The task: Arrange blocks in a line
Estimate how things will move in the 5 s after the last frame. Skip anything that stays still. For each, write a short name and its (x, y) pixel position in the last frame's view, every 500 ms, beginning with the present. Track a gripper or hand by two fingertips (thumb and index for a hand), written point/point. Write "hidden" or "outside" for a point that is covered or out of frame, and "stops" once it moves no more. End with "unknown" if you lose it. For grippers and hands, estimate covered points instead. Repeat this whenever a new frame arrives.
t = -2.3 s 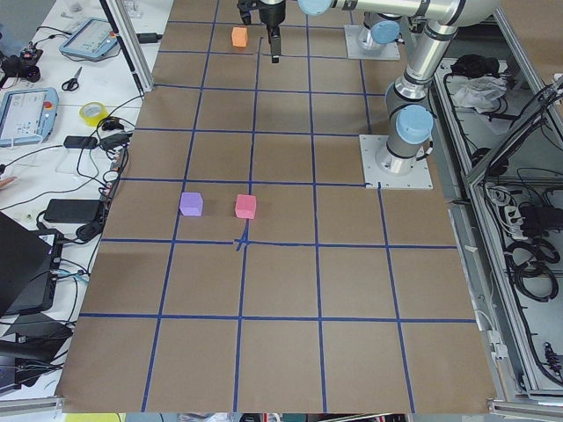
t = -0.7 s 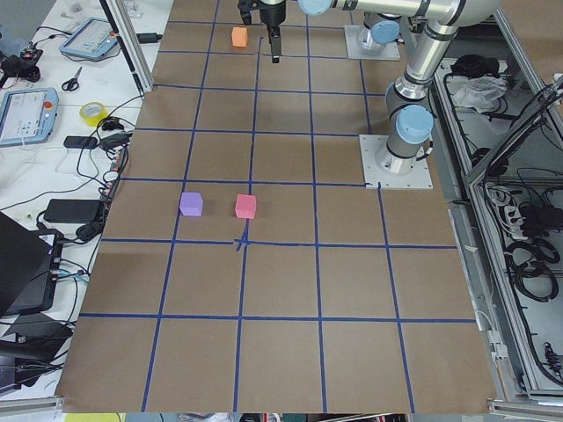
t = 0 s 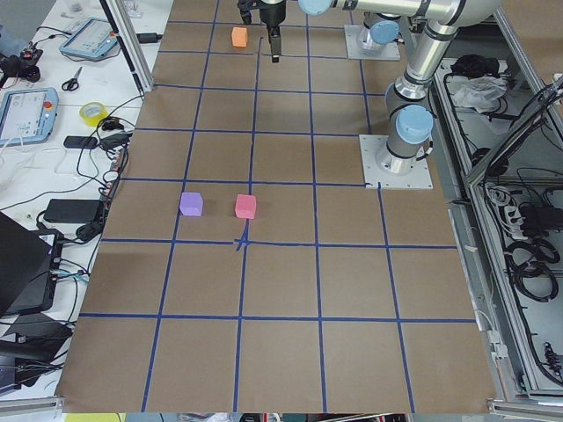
orange cube: (239, 37) (239, 37) (239, 37) (239, 37) (239, 37) (239, 37) (239, 38) (235, 45) (231, 54) (226, 62) (226, 72)
robot's right gripper: outside (264, 1)/outside (249, 16)/(252, 5) (240, 29)/(242, 18) (237, 39)/(240, 29) (240, 44)/(242, 34) (240, 46)/(241, 38) (234, 39)/(235, 33) (230, 46)/(231, 39) (226, 71)/(227, 63) (226, 92)/(227, 84)

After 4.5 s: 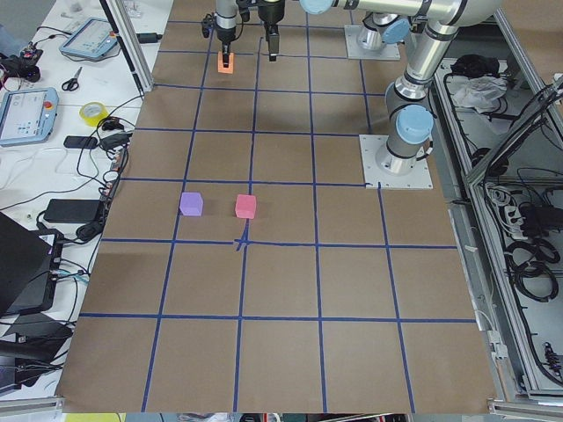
orange cube: (226, 62) (226, 73) (227, 84) (227, 89) stops
robot's left gripper: (272, 61)/(269, 43) (272, 61)/(269, 43) (273, 61)/(269, 43) (273, 61)/(269, 43) (273, 61)/(269, 43) (261, 67)/(258, 49) (245, 71)/(244, 54) (233, 81)/(233, 65) (228, 91)/(228, 75) (226, 94)/(226, 78) (224, 97)/(224, 83)
robot's right gripper: (226, 73)/(227, 65) (226, 93)/(228, 85) (228, 97)/(230, 86) (228, 89)/(232, 76) (233, 53)/(234, 40) (251, 22)/(253, 10) (257, 11)/outside (266, 1)/outside outside stops

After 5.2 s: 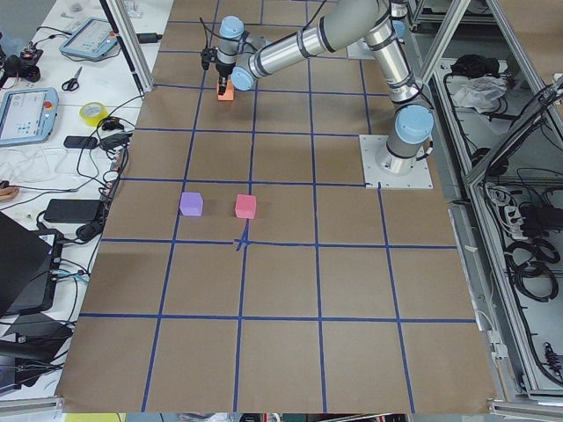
orange cube: (226, 91) (219, 112) (211, 133) (212, 156) (215, 180) (216, 189) (216, 196) (216, 202) stops
human hand: (9, 184)/(18, 189) (9, 184)/(18, 189) (9, 184)/(18, 189) (8, 183)/(16, 187) (7, 181)/(13, 185) (6, 181)/(12, 185) (5, 182)/(11, 185) (4, 182)/(10, 186) (3, 183)/(8, 187) stops
robot's left gripper: (221, 96)/(222, 85) (209, 101)/(209, 93) (203, 133)/(203, 123) (206, 172)/(206, 161) (208, 188)/(208, 176) (208, 199)/(208, 187) (207, 205)/(208, 193) (209, 208)/(210, 197) (209, 211)/(210, 200) stops

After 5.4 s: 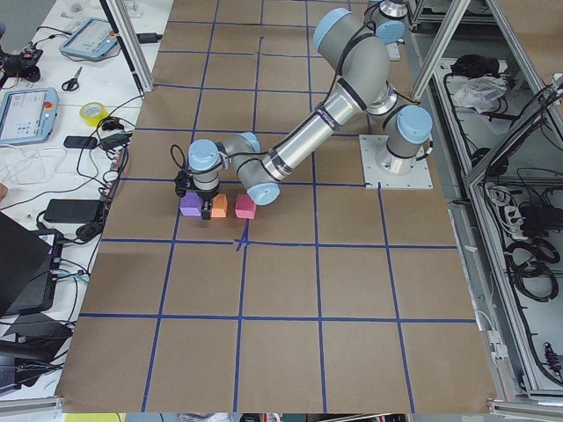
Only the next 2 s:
robot's left gripper: (208, 217)/(211, 196) (207, 211)/(208, 189) (219, 177)/(219, 155) (237, 110)/(234, 90) (261, 80)/(255, 59)

